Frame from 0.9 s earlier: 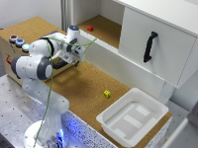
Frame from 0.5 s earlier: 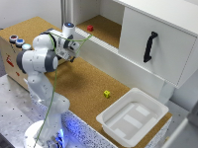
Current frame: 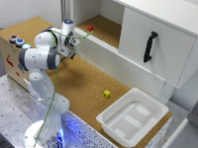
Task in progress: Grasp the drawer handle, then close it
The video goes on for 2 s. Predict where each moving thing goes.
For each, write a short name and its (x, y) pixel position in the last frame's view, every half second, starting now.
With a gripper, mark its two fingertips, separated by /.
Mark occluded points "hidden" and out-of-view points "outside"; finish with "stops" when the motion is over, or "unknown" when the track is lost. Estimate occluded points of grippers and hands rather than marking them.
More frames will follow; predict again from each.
gripper: (69, 53)/(69, 53) (68, 48)/(65, 47) (70, 47)/(60, 44) (69, 46)/(60, 43) (59, 35)/(48, 35)

